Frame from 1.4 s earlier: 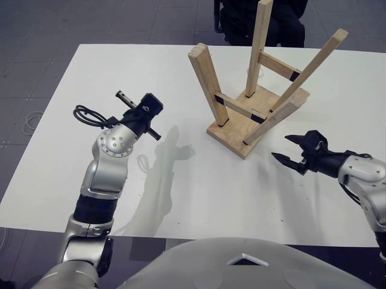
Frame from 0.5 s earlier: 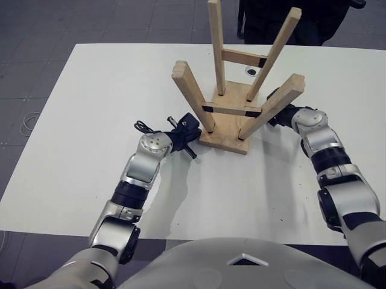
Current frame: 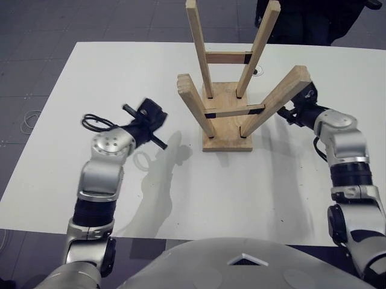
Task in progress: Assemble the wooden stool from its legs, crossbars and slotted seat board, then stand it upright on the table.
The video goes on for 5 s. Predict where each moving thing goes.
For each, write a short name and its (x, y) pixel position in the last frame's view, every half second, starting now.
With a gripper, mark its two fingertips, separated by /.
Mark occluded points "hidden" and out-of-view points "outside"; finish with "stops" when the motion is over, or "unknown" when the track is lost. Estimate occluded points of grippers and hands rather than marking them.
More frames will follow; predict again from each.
wooden stool: (236, 86) (238, 87) (241, 88) (244, 88) (248, 86) (249, 85) (249, 85) (249, 85) (249, 85) (247, 86) (245, 88)
left gripper: (164, 112)/(167, 115) (180, 124)/(183, 127) (196, 136)/(199, 140) (209, 146)/(212, 149) (212, 142)/(215, 145) (210, 145)/(213, 147) (206, 149)/(208, 151) (205, 147)/(207, 150) (207, 118)/(210, 120) (202, 111)/(205, 113) (196, 111)/(199, 114)
right gripper: (273, 107)/(286, 93) (268, 102)/(277, 92) (263, 97)/(268, 90) (260, 92)/(263, 88) (268, 88)/(271, 84) (273, 89)/(276, 86) (274, 94)/(277, 90) (332, 25)/(337, 21) (344, 59)/(348, 56) (321, 87)/(325, 84) (293, 105)/(296, 102)

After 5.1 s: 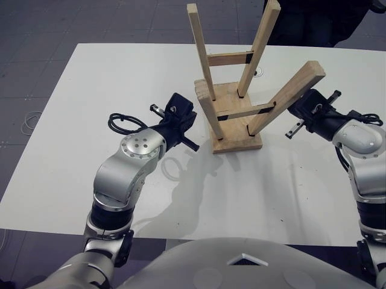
wooden stool: (245, 88) (236, 85) (227, 82) (228, 83) (212, 86) (216, 83) (222, 81) (228, 81) (234, 80) (237, 79) (239, 78)
left gripper: (194, 111)/(197, 114) (189, 110)/(192, 112) (183, 109)/(186, 111) (185, 114)/(188, 117) (168, 115)/(171, 117) (175, 115)/(178, 117) (183, 114)/(186, 117) (189, 113)/(192, 116) (196, 113)/(199, 115) (195, 115)/(198, 118) (195, 118)/(198, 121)
right gripper: (288, 109)/(291, 105) (282, 104)/(285, 100) (277, 99)/(280, 96) (316, 93)/(319, 90) (274, 92)/(278, 89) (268, 82)/(272, 79) (276, 58)/(281, 55) (285, 30)/(289, 27) (294, 2)/(297, 0) (282, 10)/(287, 8) (274, 24)/(279, 21)

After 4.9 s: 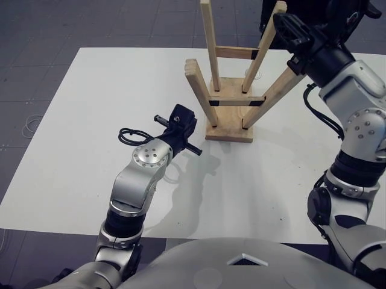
wooden stool: (239, 78) (240, 78) (241, 77) (249, 76) (262, 76) stops
left gripper: (194, 117)/(197, 120) (197, 122)/(200, 124) (200, 126)/(202, 128) (204, 123)/(206, 126) (209, 116)/(211, 119) (207, 113)/(209, 116) (200, 112)/(203, 115) (194, 111)/(196, 114) (192, 113)/(194, 116) (191, 115)/(193, 117) (189, 115)/(191, 117)
right gripper: (273, 17)/(279, 14) (275, 51)/(280, 48) (278, 86)/(281, 83) (283, 107)/(285, 104) (290, 119)/(292, 116) (285, 126)/(287, 123) (274, 130)/(275, 127) (262, 134)/(263, 131) (262, 131)/(263, 128) (262, 129)/(263, 126) (267, 125)/(268, 122)

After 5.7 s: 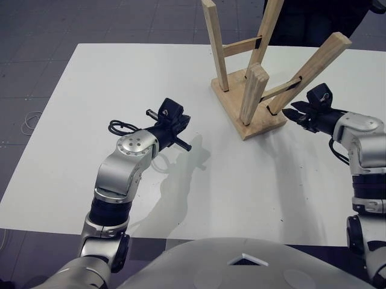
wooden stool: (265, 76) (259, 75) (253, 74) (236, 74) (235, 75) (239, 81) (243, 89) (241, 98) (236, 107) stops
left gripper: (188, 114)/(191, 117) (194, 118)/(196, 120) (199, 121)/(202, 123) (198, 124)/(200, 126) (200, 125)/(202, 128) (202, 133)/(205, 135) (205, 142)/(207, 144) (203, 150)/(205, 153) (198, 159)/(201, 162) (199, 161)/(201, 164) (204, 161)/(207, 163)
right gripper: (282, 111)/(290, 104) (273, 115)/(280, 108) (265, 118)/(270, 112) (250, 127)/(256, 120) (249, 131)/(256, 124) (253, 138)/(258, 133) (257, 147)/(259, 143) (259, 151)/(260, 148) (260, 152)/(261, 149) (258, 156)/(260, 153) (256, 160)/(258, 157)

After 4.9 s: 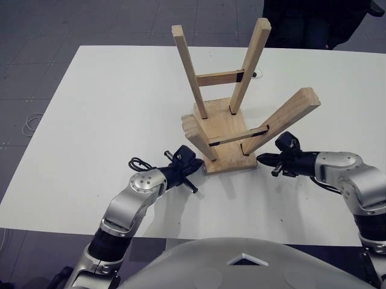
wooden stool: (236, 108) (244, 110) (244, 110) (242, 110) (247, 115) (249, 121) (249, 124) (248, 122) (246, 116) (244, 110) (243, 102)
left gripper: (201, 159)/(204, 161) (216, 169)/(218, 172) (192, 160)/(195, 163) (201, 152)/(203, 154) (206, 154)/(208, 156) (206, 162)/(209, 165) (194, 150)/(197, 153) (179, 124)/(181, 127) (184, 119)/(185, 122) (189, 114)/(190, 117) (189, 123)/(191, 126)
right gripper: (256, 159)/(258, 156) (253, 164)/(255, 161) (269, 151)/(271, 148) (263, 150)/(264, 147) (261, 158)/(262, 155) (267, 163)/(269, 160) (276, 165)/(278, 162) (279, 168)/(281, 165) (274, 165)/(276, 162) (270, 162)/(271, 159) (270, 142)/(271, 139)

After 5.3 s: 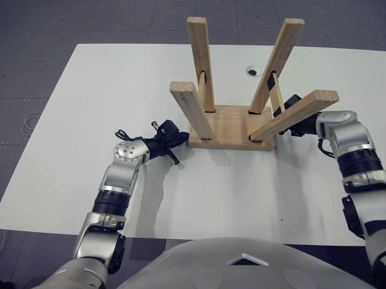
wooden stool: (243, 96) (247, 95) (244, 95) (242, 95) (242, 95) (242, 95) (242, 95) (242, 96) (244, 108) (247, 140) (250, 166)
left gripper: (188, 133)/(189, 137) (187, 128)/(189, 131) (185, 131)/(188, 134) (183, 125)/(186, 131) (180, 113)/(184, 124) (178, 101)/(183, 116) (181, 97)/(186, 112) (187, 98)/(193, 111) (190, 107)/(197, 118) (189, 126)/(195, 140) (188, 142)/(194, 158)
right gripper: (272, 122)/(273, 119) (274, 123)/(276, 120) (273, 139)/(274, 136) (277, 140)/(277, 134) (285, 130)/(283, 120) (292, 120)/(288, 106) (293, 116)/(289, 101) (289, 116)/(286, 103) (291, 123)/(287, 111) (302, 141)/(295, 129) (311, 155)/(301, 143)

